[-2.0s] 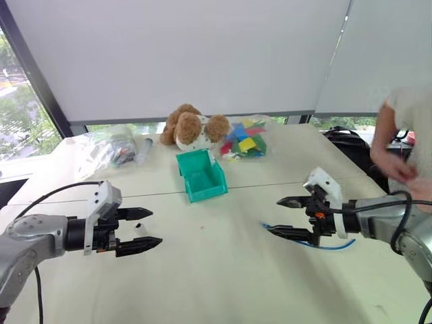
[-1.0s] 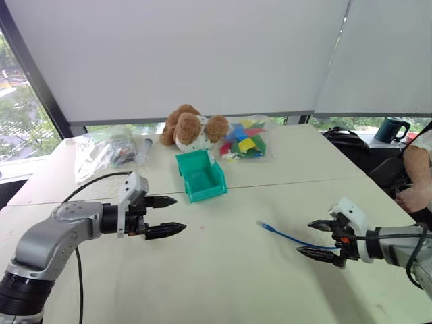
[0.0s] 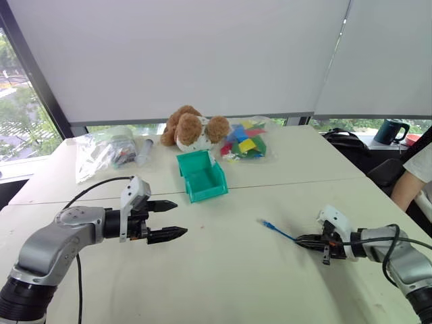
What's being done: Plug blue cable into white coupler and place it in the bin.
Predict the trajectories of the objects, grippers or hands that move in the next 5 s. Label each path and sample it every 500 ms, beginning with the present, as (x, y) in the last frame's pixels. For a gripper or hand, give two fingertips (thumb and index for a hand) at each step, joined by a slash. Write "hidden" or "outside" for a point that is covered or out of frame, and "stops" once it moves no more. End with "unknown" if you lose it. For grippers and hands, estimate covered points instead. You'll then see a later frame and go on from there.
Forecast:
blue cable: (307, 244) (257, 239) (236, 244) (236, 244) (238, 240) (248, 221) (255, 201) (256, 202) (253, 199) (248, 188) (246, 185)
left gripper: (178, 205)/(188, 230) (178, 203)/(188, 228) (184, 215)/(192, 244) (196, 237)/(199, 263) (201, 239)/(201, 250) (208, 226)/(210, 231) (217, 211)/(218, 215) (219, 210)/(221, 216) (207, 210)/(211, 218) (147, 199)/(164, 215) (140, 210)/(153, 222)
right gripper: (296, 239)/(294, 242) (247, 236)/(246, 240) (227, 236)/(229, 254) (238, 232)/(240, 263) (243, 229)/(239, 257) (235, 226)/(226, 240) (213, 207)/(211, 210) (220, 206)/(220, 210) (220, 206)/(220, 210) (212, 198)/(213, 201) (209, 197)/(209, 200)
human hand: outside outside outside (403, 200)/(411, 208) (395, 194)/(401, 204) (401, 198)/(408, 208) (398, 195)/(404, 205) (393, 193)/(397, 202) outside outside outside

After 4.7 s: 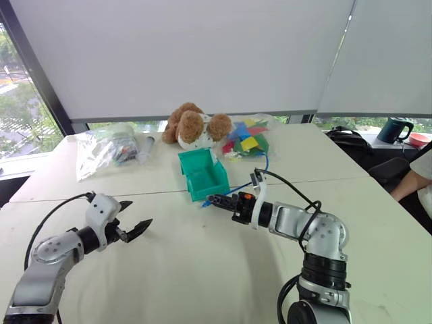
blue cable: (245, 186) (246, 184) (241, 176) (225, 175) (211, 181) (208, 186) (209, 189) (205, 192) (205, 194) (201, 206) (201, 203)
white coupler: (142, 228) (141, 226) (176, 229) (205, 236) (211, 240) (212, 240) (214, 240) (215, 240) (216, 240) (213, 242) (210, 241)
left gripper: (133, 202)/(153, 219) (144, 216)/(154, 224) (186, 228)/(189, 234) (216, 237)/(217, 245) (222, 242)/(222, 250) (223, 242)/(224, 250) (224, 242)/(225, 250) (225, 242)/(226, 250) (226, 242)/(227, 250) (223, 243)/(224, 252) (209, 236)/(211, 250)
right gripper: (207, 197)/(208, 200) (210, 196)/(210, 200) (211, 203)/(210, 207) (209, 217)/(209, 221) (207, 227)/(207, 232) (207, 231)/(208, 236) (209, 235)/(211, 239) (209, 231)/(211, 235) (210, 232)/(212, 236) (207, 234)/(210, 239) (206, 232)/(208, 236)

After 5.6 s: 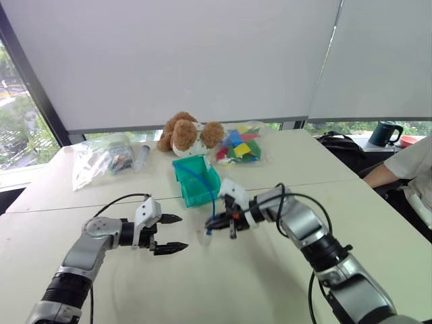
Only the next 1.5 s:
blue cable: (205, 185) (208, 152) (203, 137) (201, 140)
white coupler: (207, 238) (204, 200) (200, 183) (196, 185)
left gripper: (182, 219)/(188, 245) (174, 214)/(185, 237) (170, 211)/(184, 232) (172, 207)/(187, 227)
right gripper: (205, 223)/(206, 227) (204, 187)/(207, 194) (209, 152)/(206, 166) (220, 124)/(207, 145)

